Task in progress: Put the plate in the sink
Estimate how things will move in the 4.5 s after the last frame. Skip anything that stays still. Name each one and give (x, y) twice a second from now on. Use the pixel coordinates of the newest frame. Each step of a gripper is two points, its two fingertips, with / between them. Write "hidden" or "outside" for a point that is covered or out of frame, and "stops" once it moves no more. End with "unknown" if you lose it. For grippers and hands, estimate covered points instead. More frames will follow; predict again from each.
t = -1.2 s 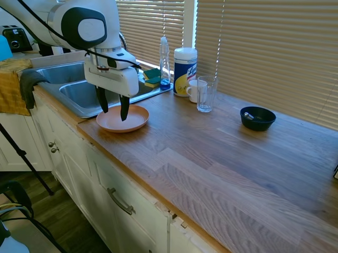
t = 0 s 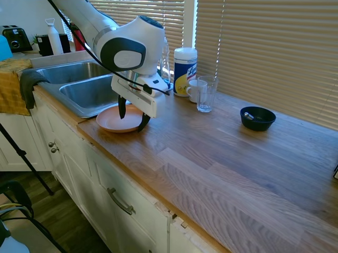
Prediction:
orange plate: (123, 118) (122, 118) (119, 116) (117, 112) (116, 105) (113, 96) (101, 83) (93, 83) hidden hidden
gripper: (141, 130)/(124, 118) (138, 129)/(122, 117) (135, 129)/(125, 120) (132, 126)/(129, 124) (134, 122)/(133, 122) (133, 102)/(133, 102) (122, 86)/(122, 86) (109, 83)/(109, 83) (109, 98)/(109, 98) (109, 105)/(109, 105)

